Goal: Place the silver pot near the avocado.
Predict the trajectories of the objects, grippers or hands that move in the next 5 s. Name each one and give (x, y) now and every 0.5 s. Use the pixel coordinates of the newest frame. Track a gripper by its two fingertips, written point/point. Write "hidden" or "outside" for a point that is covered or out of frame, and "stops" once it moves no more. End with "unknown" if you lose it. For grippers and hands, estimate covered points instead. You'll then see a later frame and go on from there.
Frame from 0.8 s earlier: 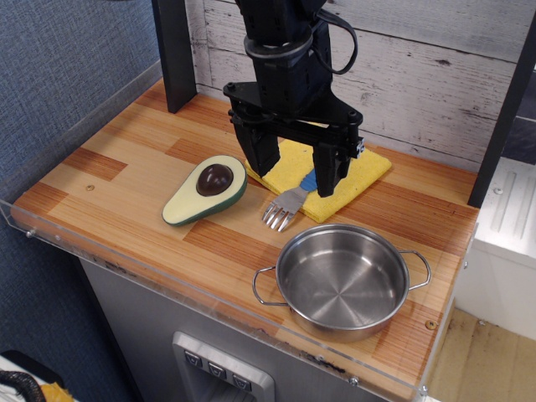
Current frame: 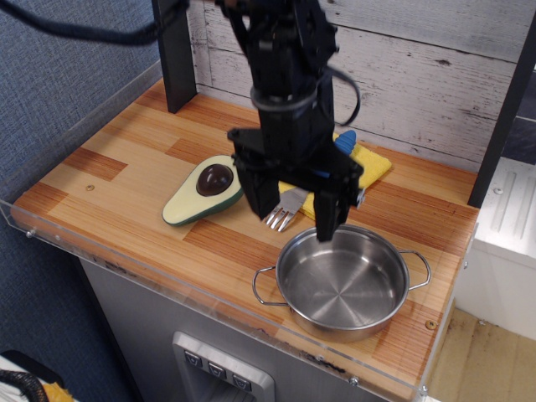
silver pot: (342, 283) (342, 283) (346, 280) (356, 273) (289, 214) (204, 151) (126, 126) (113, 131) (120, 152) (126, 164) (126, 166)
black robot gripper: (265, 217)/(325, 240) (260, 233)/(315, 259) (267, 245)/(309, 268) (291, 249)/(308, 261) (227, 206)/(239, 215) (144, 158)/(156, 166) (70, 137)/(82, 143) (60, 140)/(74, 146) (69, 161)/(82, 166) (66, 171)/(93, 174) (46, 153)/(98, 155)

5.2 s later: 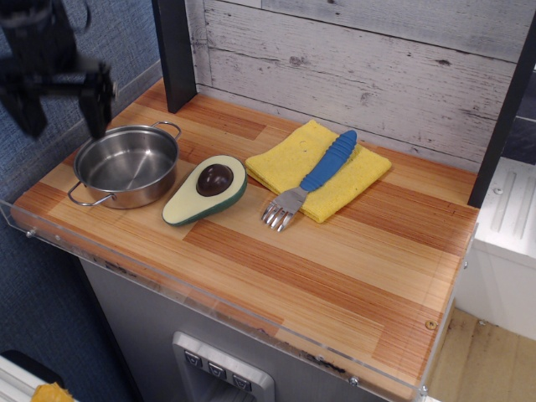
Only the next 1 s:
black robot gripper: (34, 136)/(98, 138) (158, 115)/(226, 123) (252, 130)/(315, 148)

